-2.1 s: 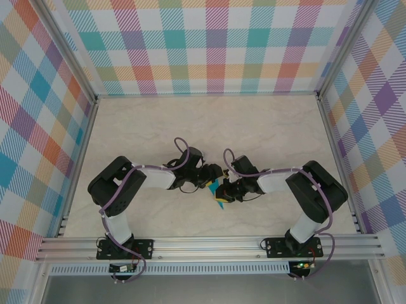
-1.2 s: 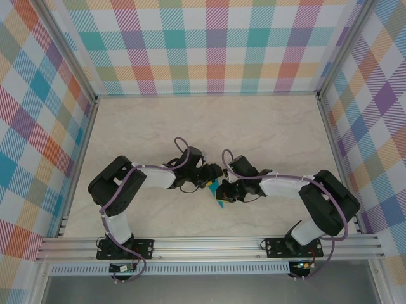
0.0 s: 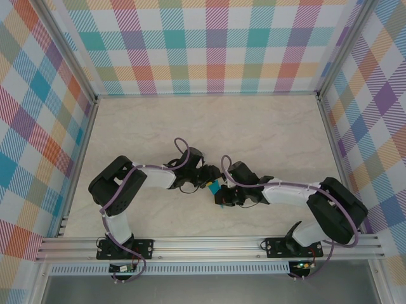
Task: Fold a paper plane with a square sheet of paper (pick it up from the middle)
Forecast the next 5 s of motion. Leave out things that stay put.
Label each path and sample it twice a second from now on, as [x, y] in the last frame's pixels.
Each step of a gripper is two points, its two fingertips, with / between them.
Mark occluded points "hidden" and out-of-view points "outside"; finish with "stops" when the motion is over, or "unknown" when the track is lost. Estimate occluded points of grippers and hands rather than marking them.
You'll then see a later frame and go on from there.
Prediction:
robot's left gripper: [214, 182]/[221, 177] [214, 182]/[220, 178] [214, 182]/[220, 178] [214, 182]/[220, 178] [214, 182]/[220, 178] [214, 182]/[220, 178] [214, 182]/[220, 178] [212, 180]/[218, 176] [208, 176]/[214, 172] [196, 164]/[202, 159] [181, 159]/[192, 152]
robot's right gripper: [215, 201]/[215, 202] [218, 203]/[218, 203] [221, 204]/[222, 204] [225, 205]/[227, 205] [215, 193]/[216, 193] [213, 190]/[213, 190] [215, 192]/[215, 192] [215, 193]/[215, 193] [214, 192]/[214, 192] [213, 191]/[213, 191] [216, 184]/[220, 186]

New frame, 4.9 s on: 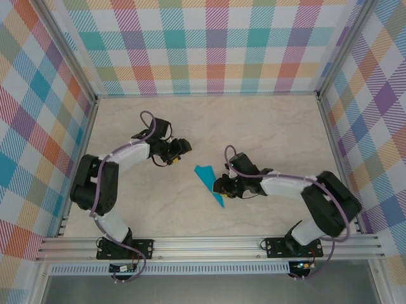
blue paper plane: [209, 182] [209, 182] [209, 182] [207, 182] [204, 183] [204, 182] [212, 173] [216, 171] [219, 172] stops
robot's left gripper: [181, 158]/[191, 151] [195, 179]/[212, 174] [193, 184]/[203, 181] [193, 185]/[200, 183] [192, 187]/[198, 186] [191, 187]/[197, 185] [173, 181]/[181, 176] [160, 183]/[168, 177] [157, 185]/[166, 179] [152, 182]/[163, 175] [130, 176]/[148, 167]
robot's right gripper: [213, 190]/[217, 192] [228, 179]/[234, 182] [219, 186]/[226, 189] [210, 188]/[219, 190] [206, 193]/[215, 193] [208, 193]/[211, 192] [218, 180]/[218, 179] [217, 181]/[220, 181] [216, 181]/[221, 181] [220, 165]/[232, 164] [247, 156]/[262, 158]

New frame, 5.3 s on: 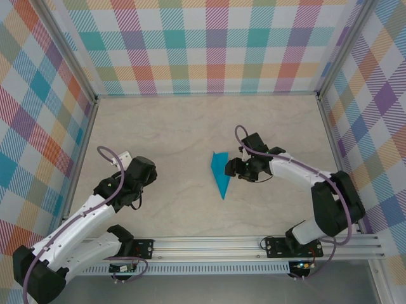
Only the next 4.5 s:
blue paper plane: [221, 172] [219, 172] [217, 169] stops
robot's left gripper: [129, 177]/[147, 168] [132, 181]/[150, 171] [132, 182]/[150, 171] [132, 183]/[150, 173] [133, 184]/[150, 173] [134, 184]/[152, 173] [130, 182]/[148, 172] [111, 169]/[132, 161] [120, 157]/[141, 152] [126, 154]/[147, 151]
robot's right gripper: [227, 173]/[238, 176] [216, 176]/[224, 178] [215, 175]/[215, 175] [217, 172]/[221, 171] [214, 173]/[223, 172] [213, 172]/[225, 172] [223, 155]/[245, 155] [276, 163]/[300, 165] [266, 147]/[288, 147] [267, 146]/[288, 146]

